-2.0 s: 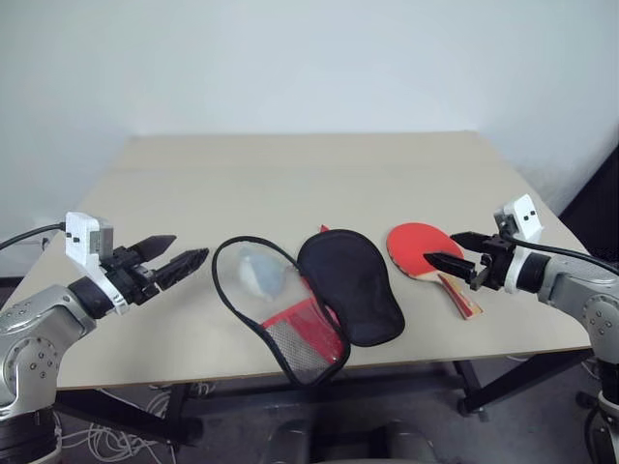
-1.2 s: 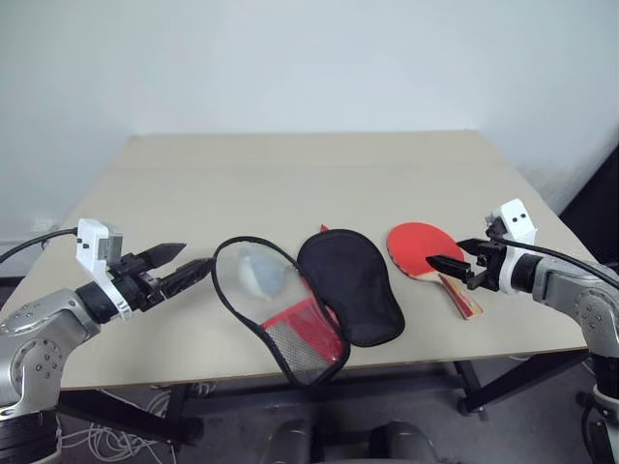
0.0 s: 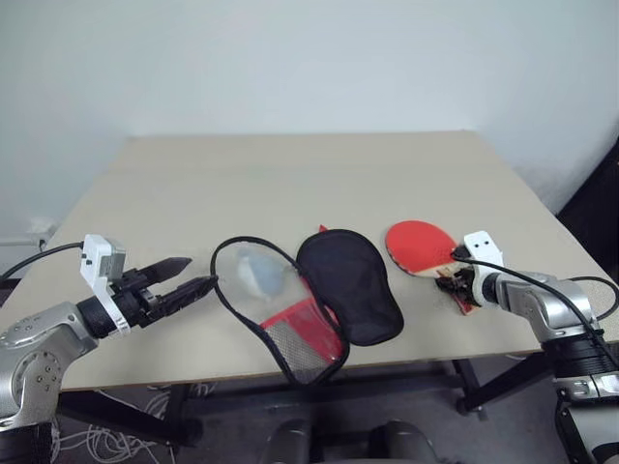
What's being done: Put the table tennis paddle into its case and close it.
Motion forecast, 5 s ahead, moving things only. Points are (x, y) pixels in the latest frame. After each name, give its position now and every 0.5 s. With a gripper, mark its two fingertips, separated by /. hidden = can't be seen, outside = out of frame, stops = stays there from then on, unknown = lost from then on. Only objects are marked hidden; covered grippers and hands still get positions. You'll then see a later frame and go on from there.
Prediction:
red table tennis paddle: (428, 261) (406, 208) (369, 243) (335, 270) (326, 273) (329, 269) (330, 267) stops
red and black paddle case: (309, 302) (301, 303) (297, 303) (294, 303) (293, 302) (294, 299) (295, 298) (294, 299) (307, 294) (336, 278) (342, 278)
blue and white plush zipper charm: (261, 273) (252, 274) (249, 275) (245, 276) (245, 276) (246, 275) (246, 275) (246, 275) (253, 273) stops
left gripper: (192, 259)/(219, 277) (192, 258)/(218, 277) (192, 259)/(218, 277) (192, 259)/(219, 277) (192, 259)/(219, 278) (192, 260)/(219, 278) (177, 260)/(204, 278) (137, 260)/(166, 276) (216, 270)/(229, 277) (318, 259)/(327, 263) (340, 278)/(347, 281)
right gripper: (452, 275)/(435, 281) (428, 234)/(414, 240) (399, 266)/(387, 272) (370, 291)/(357, 298) (360, 294)/(347, 301) (359, 288)/(345, 296) (370, 274)/(351, 285) (392, 247)/(371, 260) (393, 232)/(371, 244) (417, 211)/(393, 220) (422, 204)/(399, 213)

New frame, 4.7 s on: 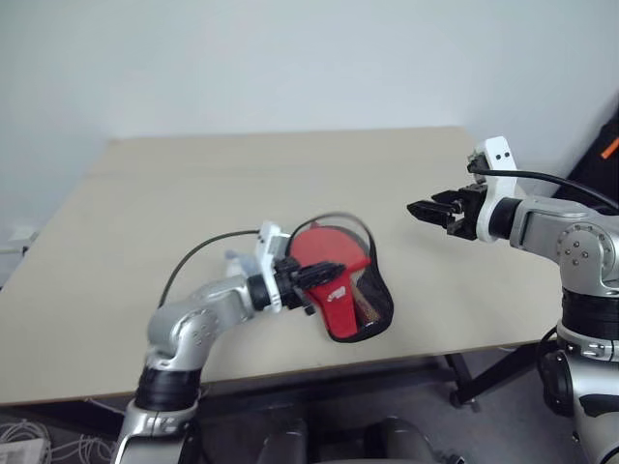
red table tennis paddle: (332, 268) (337, 269) (341, 270) (343, 269) (348, 269) (352, 270) (350, 274) (346, 276) (347, 276) stops
red and black paddle case: (340, 277) (344, 279) (347, 280) (349, 280) (353, 280) (357, 281) (354, 285) stops
blue and white plush zipper charm: (248, 272) (254, 271) (260, 271) (262, 271) (267, 270) (272, 270) (268, 273) (264, 275) (265, 275) stops
left gripper: (339, 264)/(346, 267) (340, 288)/(348, 291) (342, 311)/(349, 315) (350, 313)/(356, 317) (362, 306)/(368, 310) (364, 307)/(369, 312) (352, 321)/(358, 326) (334, 348)/(339, 352) (333, 341)/(338, 345) (343, 325)/(348, 329) (354, 317)/(360, 321)
right gripper: (430, 197)/(406, 207) (416, 209)/(394, 217) (402, 220)/(381, 228) (410, 231)/(391, 246) (422, 246)/(410, 273) (421, 252)/(417, 284) (423, 260)/(427, 297) (416, 260)/(420, 297) (411, 263)/(415, 299) stops

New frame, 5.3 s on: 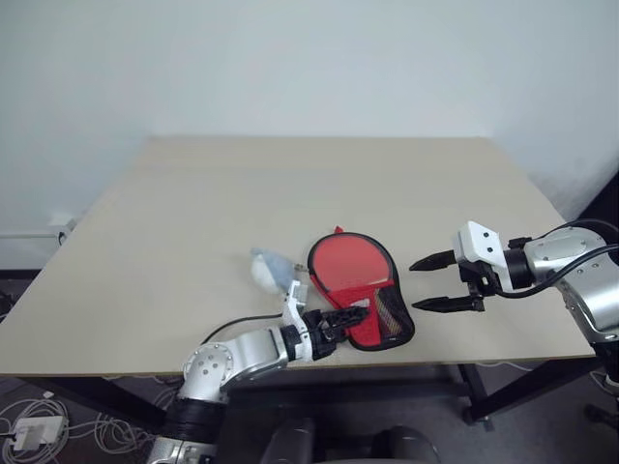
red table tennis paddle: (356, 276) (355, 275) (352, 276) (336, 305) (343, 306) (338, 308) (335, 306) (331, 306) stops
red and black paddle case: (360, 289) (359, 287) (357, 289) (337, 323) (346, 324) (341, 326) (339, 325) stops
blue and white plush zipper charm: (274, 272) (271, 273) (268, 274) (255, 278) (255, 279) (256, 278) (253, 277) (249, 278) (247, 281) (247, 281) (249, 270)
left gripper: (365, 307)/(369, 311) (362, 315)/(368, 319) (359, 318)/(365, 322) (329, 361)/(335, 365) (345, 362)/(351, 366) (320, 360)/(326, 365) (255, 262)/(279, 276) (221, 252)/(250, 265) (231, 271)/(261, 282) (236, 276)/(264, 287) (240, 266)/(262, 275)
right gripper: (408, 269)/(411, 305) (408, 268)/(410, 304) (406, 267)/(408, 304) (402, 268)/(404, 304) (399, 270)/(401, 306) (396, 268)/(398, 304) (363, 254)/(358, 285) (335, 248)/(319, 279) (326, 258)/(305, 285) (322, 274)/(300, 301) (321, 277)/(299, 303)

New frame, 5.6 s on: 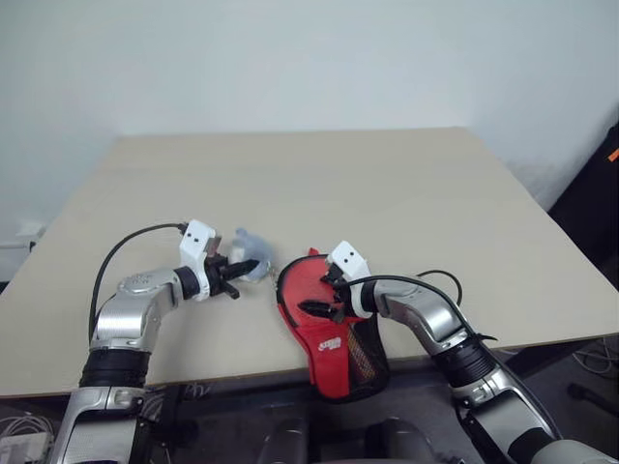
blue and white plush zipper charm: (251, 256) (251, 249) (259, 251) (258, 251) (256, 246) (269, 233) (298, 229) (318, 238) (326, 250) (338, 251) (338, 240)
left gripper: (244, 253)/(260, 262) (247, 249)/(261, 256) (254, 251)/(268, 258) (253, 251)/(267, 258) (253, 245)/(266, 252) (267, 231)/(280, 239) (297, 228)/(304, 238) (321, 235)/(321, 251) (324, 236)/(323, 265) (299, 219)/(304, 263) (273, 224)/(285, 265)
right gripper: (320, 279)/(297, 305) (314, 287)/(309, 291) (306, 285)/(301, 289) (296, 283)/(291, 287) (292, 282)/(287, 286) (292, 282)/(288, 286) (293, 283)/(288, 287) (293, 283)/(288, 287) (293, 284)/(288, 287) (294, 285)/(289, 289) (315, 289)/(310, 292)

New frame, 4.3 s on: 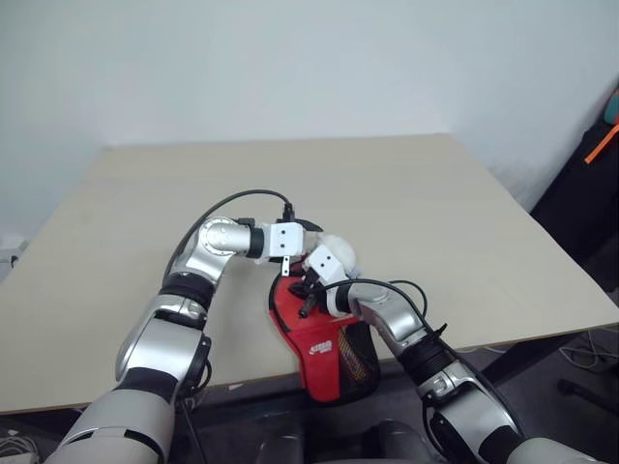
blue and white plush zipper charm: (336, 256) (340, 243) (335, 237) (335, 238) (334, 239) (331, 239) (328, 240) (337, 236) (358, 235) (383, 258) (409, 281)
left gripper: (324, 230)/(327, 275) (262, 202)/(270, 246) (289, 250)/(303, 283) (313, 271)/(319, 279) (324, 282)/(327, 286) (315, 290)/(319, 294) (310, 295)/(314, 299) (308, 297)/(311, 301) (309, 297)/(312, 301) (311, 294)/(315, 297) (314, 291)/(318, 294)
right gripper: (293, 284)/(288, 288) (296, 287)/(291, 291) (338, 277)/(331, 284) (356, 213)/(337, 236) (351, 207)/(329, 228) (342, 220)/(321, 236) (338, 227)/(328, 233) (343, 224)/(334, 230) (365, 223)/(356, 229) (390, 247)/(382, 254) (416, 270)/(408, 278)

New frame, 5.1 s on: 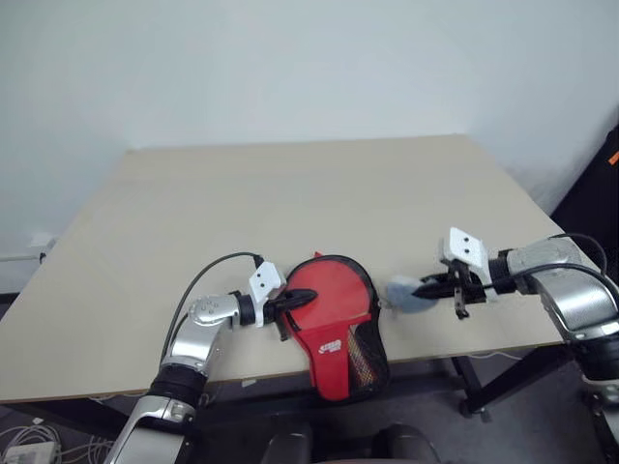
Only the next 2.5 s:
blue and white plush zipper charm: (411, 295) (417, 328) (424, 361) (432, 396) (419, 396) (405, 396)
left gripper: (314, 291)/(318, 294) (315, 291)/(319, 294) (316, 291)/(320, 294) (315, 290)/(319, 293) (285, 273)/(301, 285) (255, 256)/(282, 278)
right gripper: (419, 283)/(411, 294) (424, 317)/(422, 334) (428, 351)/(432, 373) (426, 377)/(442, 408) (419, 308)/(417, 331) (412, 238)/(392, 255)

